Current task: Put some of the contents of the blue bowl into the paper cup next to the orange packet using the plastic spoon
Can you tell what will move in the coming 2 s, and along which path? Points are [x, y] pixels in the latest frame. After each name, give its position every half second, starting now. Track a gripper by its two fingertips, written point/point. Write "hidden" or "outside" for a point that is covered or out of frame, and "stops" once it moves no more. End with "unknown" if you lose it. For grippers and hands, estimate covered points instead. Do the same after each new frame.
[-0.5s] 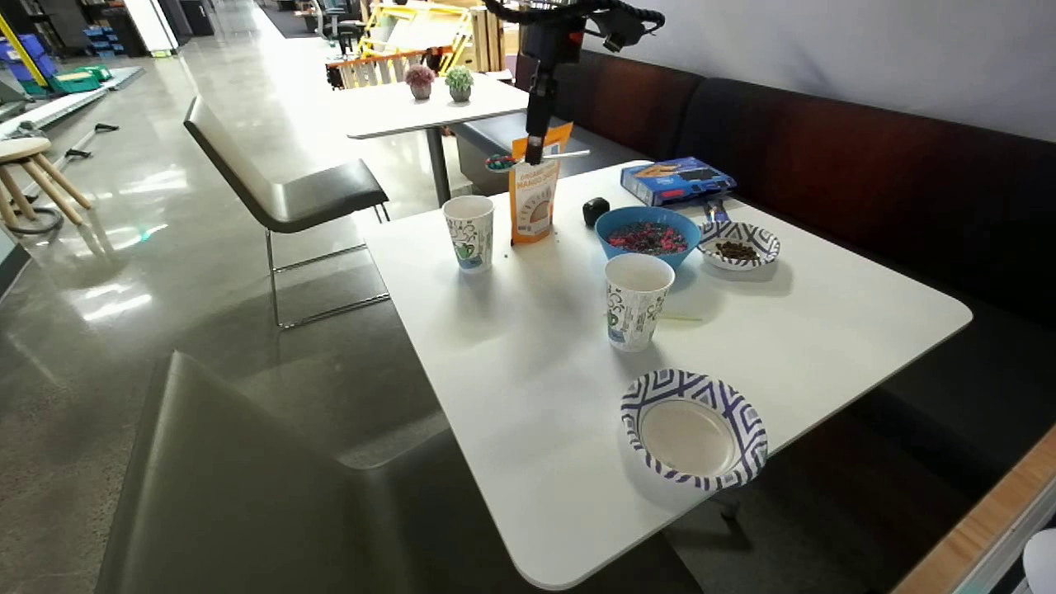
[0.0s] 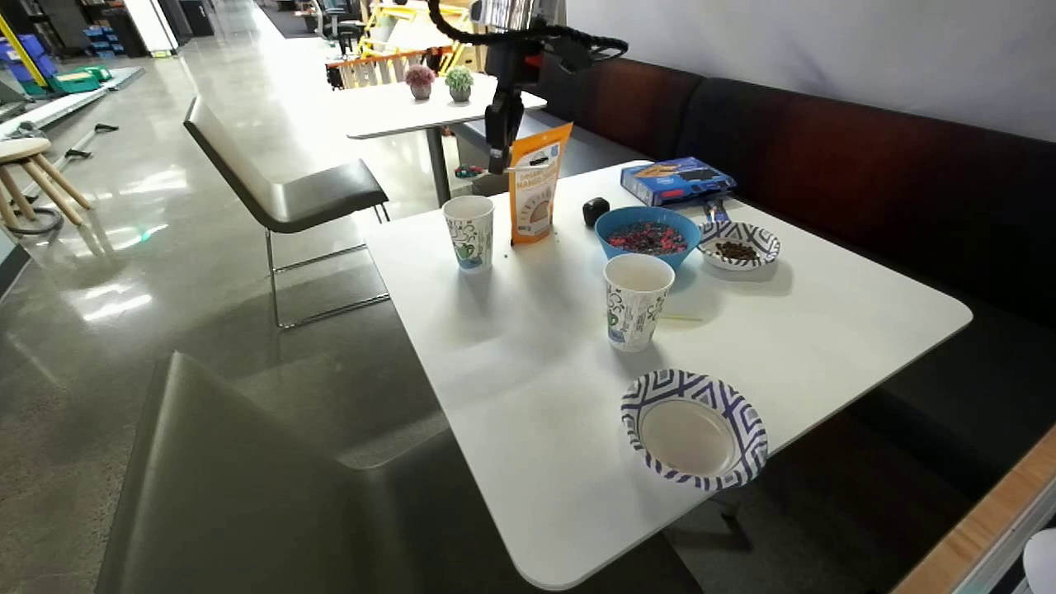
white plastic spoon with colorful pieces: [490, 172] [482, 189] [483, 196] [484, 203] [485, 208]
gripper: [500, 171]/[498, 173] [492, 188]/[488, 190] [501, 196]/[498, 199] [503, 195]/[489, 210] [502, 174]/[476, 202]

